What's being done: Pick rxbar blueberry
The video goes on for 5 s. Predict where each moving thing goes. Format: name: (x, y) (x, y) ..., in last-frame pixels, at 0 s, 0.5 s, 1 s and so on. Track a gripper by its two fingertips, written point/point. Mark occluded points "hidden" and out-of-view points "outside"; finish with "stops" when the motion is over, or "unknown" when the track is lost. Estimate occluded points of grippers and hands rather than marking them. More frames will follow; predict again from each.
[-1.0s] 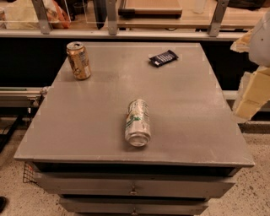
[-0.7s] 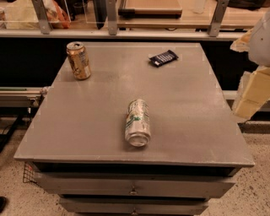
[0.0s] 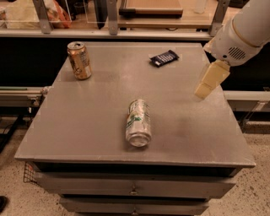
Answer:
dark blue RXBAR snack bar: (164, 58) (164, 58) (164, 58) (164, 58) (164, 58) (164, 58) (164, 58) (164, 58) (164, 57) (164, 55) (164, 53)
robot gripper: (197, 99)/(198, 87) (174, 88)/(177, 79) (170, 82)/(172, 74) (163, 69)/(165, 64) (159, 62)/(162, 57) (157, 61)/(159, 56) (158, 61)/(159, 56) (155, 62)/(155, 56) (155, 60)/(155, 56) (156, 58)/(157, 53) (157, 56)/(159, 51)

